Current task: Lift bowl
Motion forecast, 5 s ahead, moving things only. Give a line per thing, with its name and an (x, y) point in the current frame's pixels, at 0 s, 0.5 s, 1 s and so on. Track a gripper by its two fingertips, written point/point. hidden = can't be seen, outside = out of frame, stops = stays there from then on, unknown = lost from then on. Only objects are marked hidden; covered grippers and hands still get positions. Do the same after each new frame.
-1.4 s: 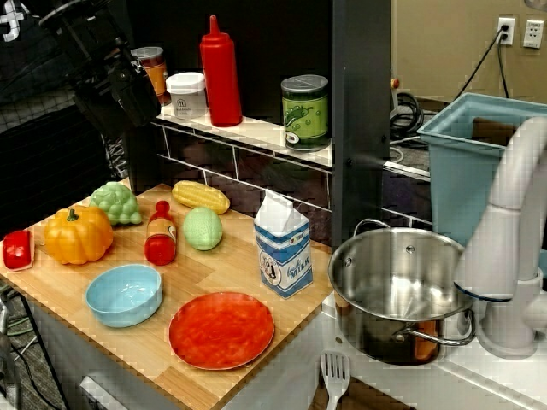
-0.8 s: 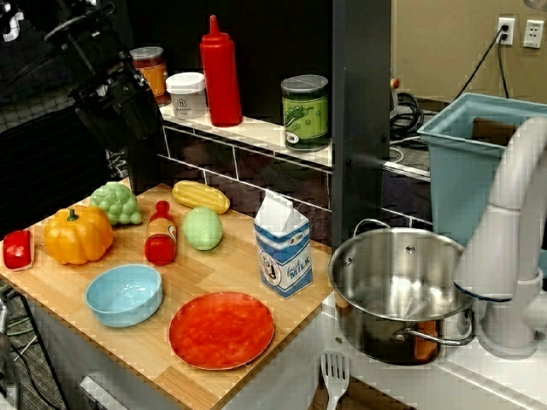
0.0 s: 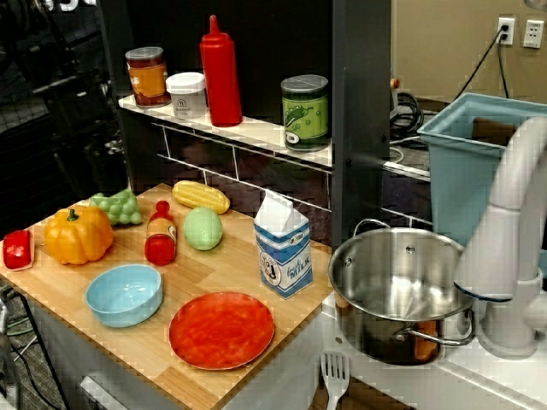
light blue bowl: (124, 296) (124, 296) (124, 296) (124, 296) (124, 296) (124, 296) (124, 296) (123, 296) (117, 275) (110, 249) (105, 209)
black robot gripper: (85, 196)/(115, 192) (85, 233)/(112, 235) (86, 256)/(112, 261) (89, 257)/(115, 261) (93, 257)/(118, 261) (95, 258)/(120, 263) (92, 276)/(116, 284) (95, 294)/(108, 298) (93, 274)/(102, 276) (89, 246)/(98, 246) (83, 205)/(92, 204)

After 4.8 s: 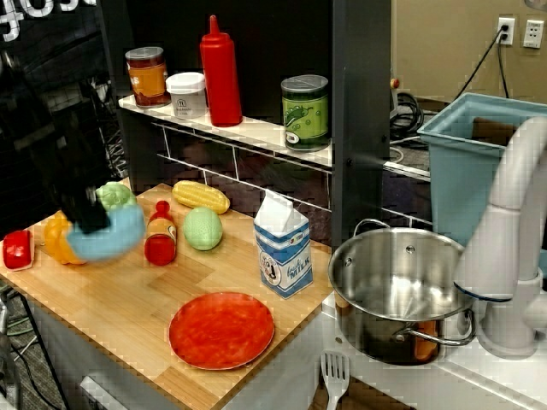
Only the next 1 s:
light blue bowl: (106, 233) (102, 174) (99, 114)
black robot gripper: (86, 229)/(95, 229) (78, 169)/(87, 167) (71, 109)/(79, 105)

